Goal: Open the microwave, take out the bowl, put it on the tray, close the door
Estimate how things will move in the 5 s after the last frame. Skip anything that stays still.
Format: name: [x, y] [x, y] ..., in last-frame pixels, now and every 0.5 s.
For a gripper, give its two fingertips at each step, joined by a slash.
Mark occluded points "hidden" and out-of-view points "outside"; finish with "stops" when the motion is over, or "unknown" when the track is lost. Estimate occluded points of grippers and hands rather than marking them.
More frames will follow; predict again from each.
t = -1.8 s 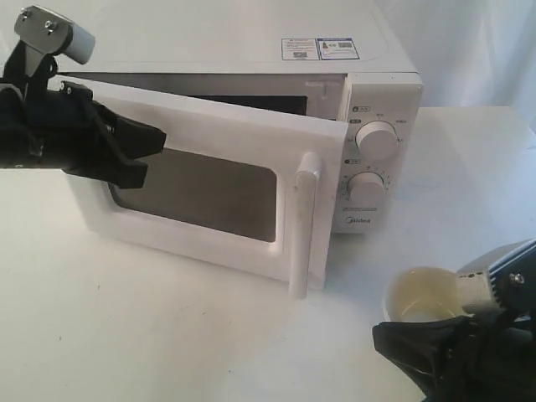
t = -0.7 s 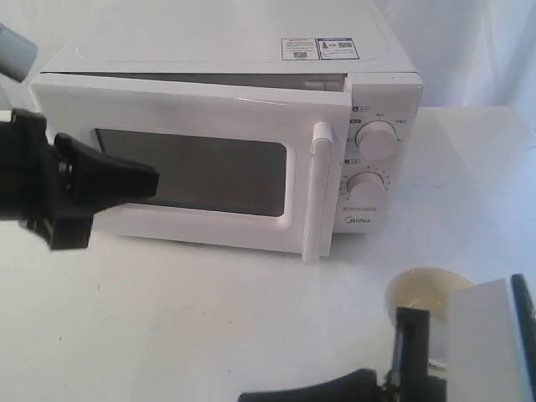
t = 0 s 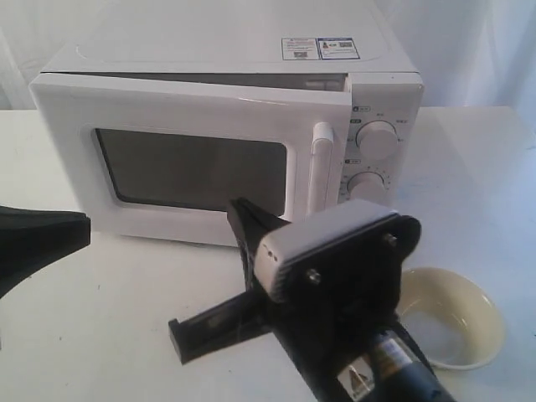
right gripper: [230, 209]/[240, 201] [252, 177]/[262, 172] [270, 148]/[279, 146] [274, 138]/[283, 137] [281, 144]/[291, 142] [299, 157]/[309, 154] [357, 202]/[368, 197] [380, 219]/[391, 214] stops

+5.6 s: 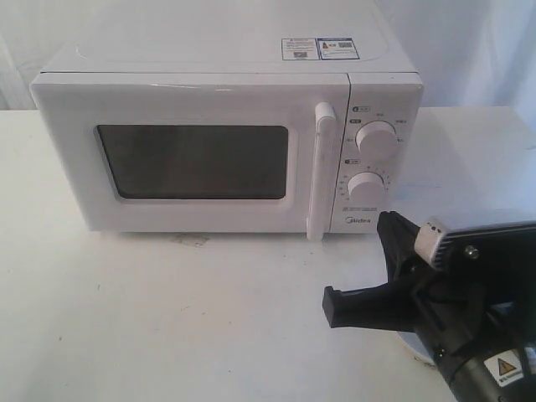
right gripper: [380, 219]/[391, 214] [380, 219]/[391, 214] [380, 219]/[391, 214] [380, 219]/[391, 214] [380, 219]/[391, 214] [383, 221]/[392, 212] [438, 204]/[447, 188] outside outside outside outside

